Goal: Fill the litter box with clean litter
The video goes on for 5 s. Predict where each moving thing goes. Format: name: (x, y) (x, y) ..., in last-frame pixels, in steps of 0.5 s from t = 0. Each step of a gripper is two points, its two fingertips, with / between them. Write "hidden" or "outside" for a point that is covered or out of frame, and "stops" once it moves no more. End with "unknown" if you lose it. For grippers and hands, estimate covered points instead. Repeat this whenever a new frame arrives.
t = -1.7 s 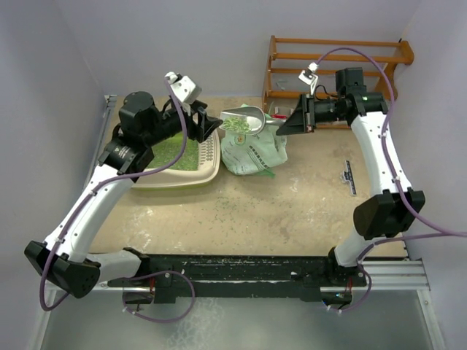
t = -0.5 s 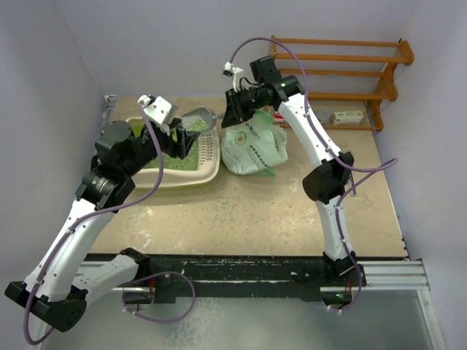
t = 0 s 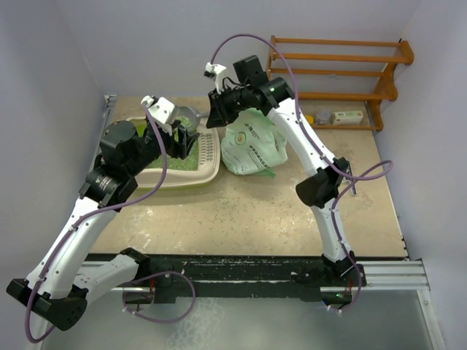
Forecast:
metal scoop: (192, 118) (189, 125) (183, 130) hidden hidden hidden (354, 141) (339, 151) (325, 164) (320, 168) (310, 177)
cream and green litter box: (170, 152) (170, 152) (169, 148) (167, 142) stops
robot's left gripper: (181, 121)/(197, 132) (180, 123)/(196, 134) (178, 124)/(195, 134) (175, 125)/(192, 136) (184, 126)/(200, 137) (198, 116)/(214, 128) (211, 112)/(225, 124) (216, 112)/(229, 124) (220, 114)/(234, 127) (226, 115)/(239, 128) (229, 111)/(242, 123)
robot's right gripper: (208, 125)/(210, 123) (203, 131)/(205, 128) (209, 124)/(210, 120) (211, 118)/(213, 114) (241, 89)/(245, 84) (362, 101)/(368, 98) (364, 152)/(369, 151) (340, 171)/(344, 171) (330, 174)/(333, 175) (326, 181)/(330, 182) (327, 184)/(332, 186)

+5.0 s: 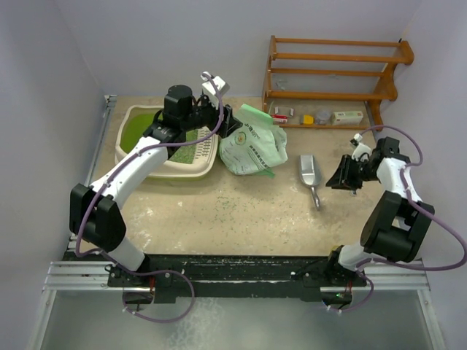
light green litter bag: (253, 142) (253, 142) (253, 142) (253, 142) (252, 142) (247, 140) (244, 139) (243, 139) (242, 139) (246, 140) (256, 148)
robot's left gripper: (229, 111)/(242, 123) (228, 110)/(242, 125) (232, 113)/(246, 128) (245, 111)/(254, 124) (246, 119)/(246, 120) (223, 117)/(224, 117) (213, 118)/(214, 118) (211, 117)/(212, 118) (212, 117)/(212, 117) (213, 116)/(214, 116) (224, 134)/(224, 135)
robot's right gripper: (327, 185)/(331, 186) (329, 180)/(338, 181) (327, 168)/(340, 167) (315, 168)/(326, 167) (302, 167)/(311, 166) (290, 164)/(296, 160) (279, 148)/(284, 142) (270, 147)/(275, 141) (266, 148)/(271, 142) (264, 147)/(264, 147) (293, 151)/(293, 151)

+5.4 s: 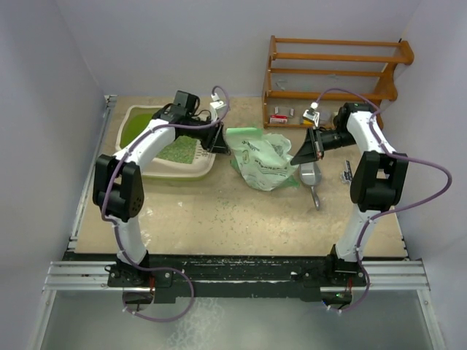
robot's left gripper: (229, 150)/(231, 153) (217, 122)/(226, 136) (231, 123)/(237, 139) (205, 124)/(214, 139) (217, 127)/(224, 143) (238, 134)/(243, 149) (252, 139)/(252, 140) (246, 153)/(246, 153) (244, 152)/(244, 153) (259, 153)/(259, 160) (260, 154)/(260, 155)
robot's right gripper: (290, 163)/(290, 163) (290, 168)/(290, 168) (292, 169)/(292, 169) (293, 168)/(293, 168) (292, 167)/(292, 167) (292, 166)/(292, 166) (292, 172)/(292, 172) (300, 177)/(300, 177) (302, 184)/(304, 181) (298, 188)/(305, 178) (290, 184)/(298, 170)

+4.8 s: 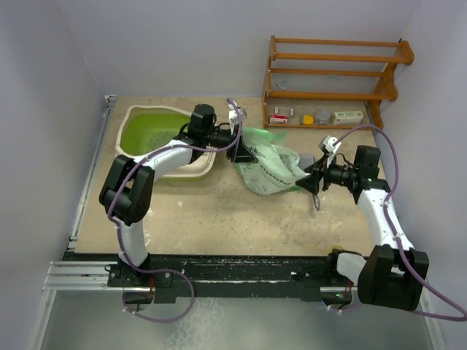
light green litter bag: (269, 163) (267, 163) (266, 163) (266, 166) (266, 168) (266, 166) (266, 163) (265, 160) (267, 161) (277, 163) (285, 165)
robot's left gripper: (257, 154)/(258, 160) (260, 153)/(261, 154) (255, 155)/(256, 155) (243, 158)/(243, 158) (238, 155)/(240, 160) (251, 144)/(254, 152) (250, 142)/(251, 143) (249, 148)/(250, 149) (246, 145)/(246, 146) (236, 124)/(246, 136) (214, 127)/(232, 138)
robot's right gripper: (296, 181)/(304, 170) (287, 188)/(293, 174) (290, 179)/(290, 178) (289, 182)/(290, 182) (292, 183)/(292, 183) (294, 184)/(294, 184) (297, 163)/(297, 163) (286, 158)/(286, 158) (281, 153)/(281, 153) (284, 153)/(284, 152) (321, 144)/(329, 138)

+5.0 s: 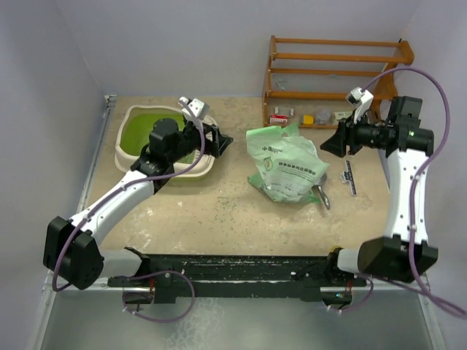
light green litter bag: (285, 165) (285, 166) (286, 166) (286, 166) (286, 166) (288, 166) (287, 164) (286, 163) (287, 164) (288, 166) (288, 174)
robot's left gripper: (214, 127)/(232, 137) (219, 137)/(233, 146) (241, 139)/(253, 154) (242, 149)/(255, 166) (240, 135)/(254, 153) (242, 132)/(254, 151) (245, 126)/(257, 147) (256, 123)/(265, 143) (267, 130)/(270, 143) (269, 146)/(270, 147) (258, 164)/(259, 165)
robot's right gripper: (321, 145)/(329, 139) (319, 165)/(341, 158) (323, 184)/(341, 174) (333, 184)/(340, 174) (321, 177)/(326, 164) (314, 171)/(317, 159) (310, 171)/(312, 158) (310, 161)/(310, 161) (310, 164)/(310, 164) (311, 166)/(311, 166) (313, 182)/(313, 181)

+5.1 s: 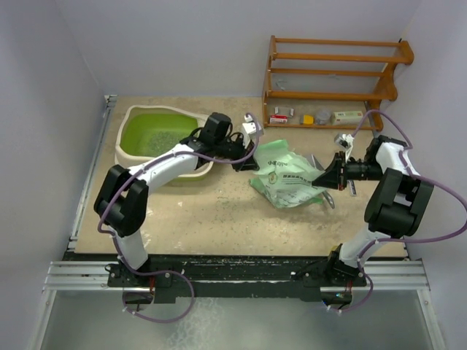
light green litter bag: (287, 176) (287, 176) (287, 176) (287, 179) (287, 178) (287, 179) (288, 179) (289, 177) (288, 185) stops
robot's left gripper: (259, 168)/(259, 169) (265, 158)/(270, 172) (276, 165)/(276, 166) (280, 163)/(280, 164) (263, 172)/(264, 172) (256, 164)/(264, 175) (280, 165)/(281, 169) (285, 158)/(285, 159) (269, 181)/(270, 181) (263, 185)/(263, 186) (252, 173)/(254, 175)
robot's right gripper: (312, 182)/(312, 182) (312, 184)/(312, 184) (313, 183)/(313, 183) (312, 184)/(313, 184) (314, 184)/(314, 184) (313, 186)/(313, 186) (314, 186)/(314, 186) (316, 185)/(316, 185) (317, 193)/(318, 192) (323, 196)/(323, 195) (323, 195)/(323, 195)

